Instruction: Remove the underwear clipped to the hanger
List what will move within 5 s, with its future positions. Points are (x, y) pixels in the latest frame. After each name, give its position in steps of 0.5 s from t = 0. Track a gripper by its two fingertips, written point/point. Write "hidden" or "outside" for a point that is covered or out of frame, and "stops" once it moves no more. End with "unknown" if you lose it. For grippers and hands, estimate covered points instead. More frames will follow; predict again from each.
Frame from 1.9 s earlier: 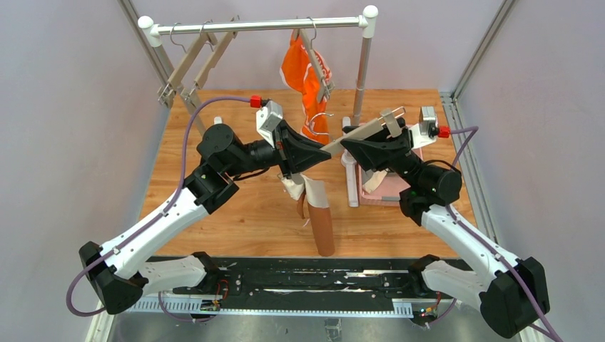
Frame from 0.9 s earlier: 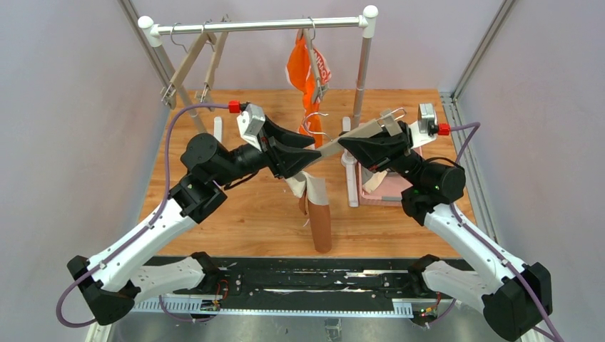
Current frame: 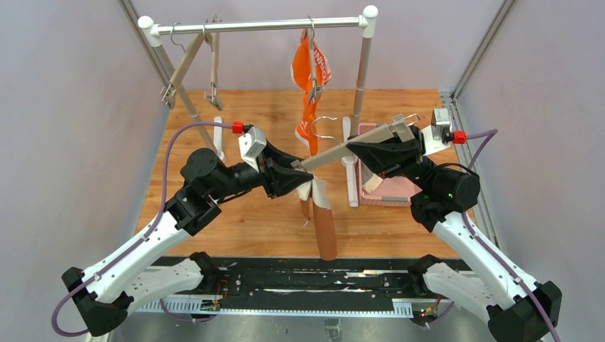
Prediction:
brown underwear with cream waistband: (320, 214) (305, 213) (316, 215) (315, 216) (316, 226) (320, 235) stops
orange underwear with white trim: (310, 88) (309, 90) (310, 90) (310, 91) (310, 94) (309, 97) (309, 97) (308, 98) (307, 102) stops
beige clip hanger: (354, 146) (354, 146) (353, 147) (353, 148) (354, 150) (354, 151) (352, 150) (353, 150) (330, 151) (255, 134) (236, 103)
robot's left gripper: (310, 165)/(313, 174) (310, 167)/(313, 175) (310, 166)/(313, 176) (311, 161)/(315, 182) (314, 172)/(314, 173) (315, 164)/(317, 178) (325, 166)/(326, 173) (325, 170)/(326, 171) (306, 174)/(306, 175) (238, 161)/(238, 162) (227, 128)/(228, 128)
robot's right gripper: (349, 141)/(349, 137) (349, 140)/(349, 137) (350, 141)/(350, 138) (348, 143)/(349, 140) (350, 145)/(351, 141) (350, 145)/(350, 142) (346, 145)/(347, 142) (347, 146)/(347, 142) (341, 156)/(345, 135) (319, 190)/(331, 171) (318, 220)/(332, 202)

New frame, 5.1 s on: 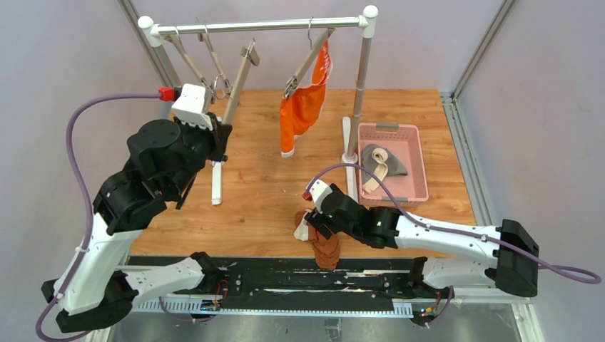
brown underwear with cream waistband: (320, 235) (320, 236) (324, 233) (343, 189) (386, 160) (394, 153) (384, 168) (380, 173) stops
orange underwear with white trim: (304, 104) (304, 102) (304, 102) (306, 101) (306, 100) (309, 94) (305, 96) (306, 91) stops
beige clip hanger: (234, 98) (260, 92) (275, 81) (272, 62) (272, 57) (255, 52) (252, 56) (248, 55) (249, 52) (251, 45) (250, 47)
robot's left gripper: (228, 124)/(229, 125) (257, 113)/(257, 113) (272, 101)/(273, 101) (271, 87)/(272, 87) (274, 80)/(275, 80) (258, 72)/(259, 72) (252, 80)/(252, 79) (253, 77)/(254, 77) (249, 72)/(250, 72) (251, 63)/(251, 63) (248, 67)/(249, 67)
robot's right gripper: (317, 221)/(332, 203) (317, 232)/(330, 216) (325, 222)/(326, 221) (358, 172)/(360, 172) (416, 133)/(418, 133) (416, 129)/(418, 129) (398, 148)/(399, 148) (391, 153)/(392, 153) (384, 154)/(385, 154) stops

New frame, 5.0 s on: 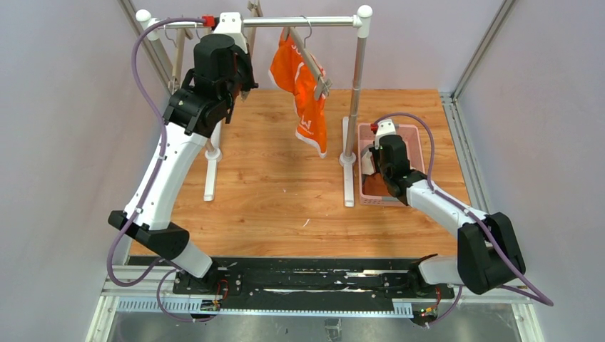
orange underwear with white trim: (302, 89) (302, 89) (303, 89) (306, 91) (306, 92) (303, 90) (293, 80) (294, 89) (296, 94) (294, 91) (289, 94)
beige clip hanger: (307, 57) (308, 58) (308, 59) (308, 59) (308, 59) (305, 54) (297, 48) (297, 50) (299, 51) (296, 53) (291, 56)
robot's left gripper: (248, 67)/(249, 67) (230, 70)/(246, 69) (214, 58)/(232, 58) (291, 59)/(314, 68) (287, 58)/(318, 66) (299, 59)/(329, 66) (300, 66)/(327, 72) (284, 67)/(301, 70) (285, 63)/(295, 65) (295, 64)/(296, 64) (293, 58)/(293, 58)
robot's right gripper: (382, 155)/(383, 155) (374, 158)/(392, 154) (381, 151)/(400, 147) (383, 146)/(400, 142) (375, 152)/(392, 147) (367, 160)/(382, 153) (366, 163)/(381, 157) (364, 166)/(379, 159) stops

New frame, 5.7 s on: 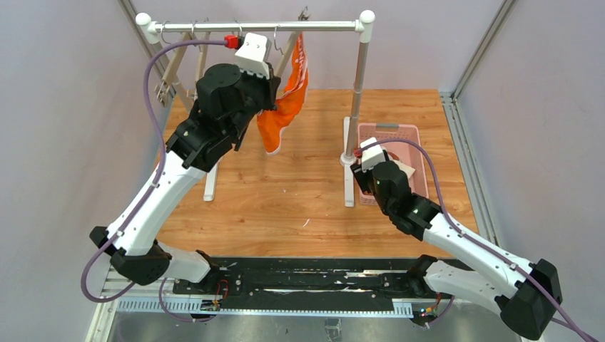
orange underwear with white trim: (284, 98) (280, 113) (272, 170) (274, 215) (287, 219) (294, 220) (286, 223) (274, 227) (286, 219) (294, 211) (301, 203)
beige clip hanger: (285, 60) (285, 71) (281, 131) (281, 187) (292, 191) (299, 191) (300, 184) (303, 166) (312, 150) (317, 141) (321, 134)
robot's left gripper: (277, 77)/(278, 77) (278, 83)/(278, 83) (259, 153)/(260, 154) (263, 199)/(263, 200) (279, 203)/(279, 204) (279, 200)/(279, 200) (280, 198)/(280, 198) (281, 178)/(281, 179) (293, 166)/(293, 167) (305, 151)/(306, 151) (308, 149)/(309, 150)
robot's right gripper: (361, 169)/(376, 162) (358, 169)/(373, 162) (361, 156)/(383, 146) (345, 164)/(355, 142) (343, 187)/(342, 161) (341, 185)/(339, 166) (340, 178)/(339, 164) (361, 151)/(378, 135) (353, 144)/(364, 134) (344, 138)/(347, 123) (328, 134)/(328, 118)

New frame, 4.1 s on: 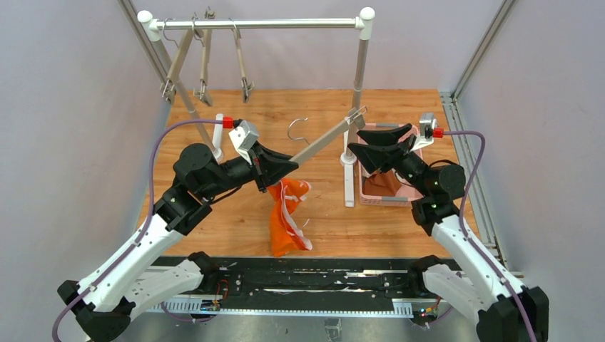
orange underwear with white trim: (288, 217) (295, 209) (302, 202) (306, 199) (308, 198) (310, 209) (312, 224) (313, 234) stops
beige clip hanger: (314, 147) (318, 140) (321, 132) (325, 129) (330, 128) (336, 128) (339, 127) (342, 127) (342, 128) (339, 129) (338, 131)
robot's left gripper: (297, 163)/(298, 163) (306, 150)/(307, 150) (308, 149)/(308, 149) (309, 145)/(310, 146) (310, 146)/(310, 147) (299, 147)/(308, 169) (300, 160)/(301, 162) (301, 146)/(306, 161) (312, 147)/(314, 155) (314, 151)/(316, 159) (314, 153)/(315, 157)
robot's right gripper: (351, 142)/(358, 131) (341, 137)/(343, 122) (325, 132)/(325, 118) (319, 133)/(318, 117) (320, 129)/(320, 127) (323, 130)/(323, 128) (325, 131)/(325, 129) (327, 132)/(327, 129) (326, 132)/(326, 130) (325, 133)/(325, 131) (324, 137)/(324, 135)

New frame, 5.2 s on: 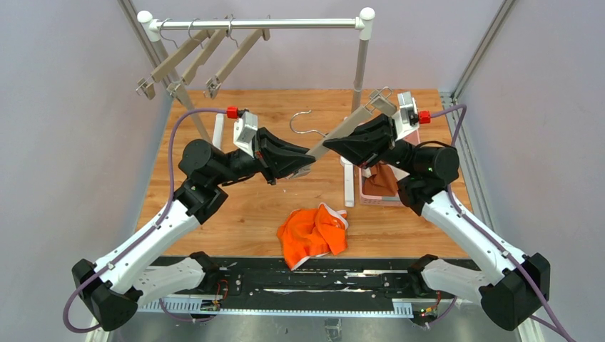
orange underwear with white trim: (313, 234) (313, 234) (313, 234) (313, 234) (313, 234) (308, 234) (351, 187) (377, 160) (377, 164) stops
beige clip hanger: (338, 132) (340, 140) (328, 139) (283, 126) (283, 114) (284, 95) (281, 79) (277, 67) (272, 59) (271, 52) (277, 50)
robot's left gripper: (315, 156)/(315, 157) (317, 159)/(317, 160) (302, 159)/(302, 160) (268, 146)/(269, 147) (274, 129)/(275, 130) (274, 110)/(275, 110) (268, 88)/(269, 88) (266, 89)/(267, 89) (258, 86)/(258, 87) (262, 67)/(263, 67) (270, 65)/(270, 65)
robot's right gripper: (324, 139)/(324, 136) (326, 143)/(326, 132) (320, 154)/(328, 129) (305, 214)/(321, 193) (307, 246)/(320, 226) (316, 235)/(317, 234) (365, 171)/(367, 171) (405, 138)/(407, 138) (409, 142)/(411, 142) (379, 167)/(402, 164) (386, 165)/(410, 162)

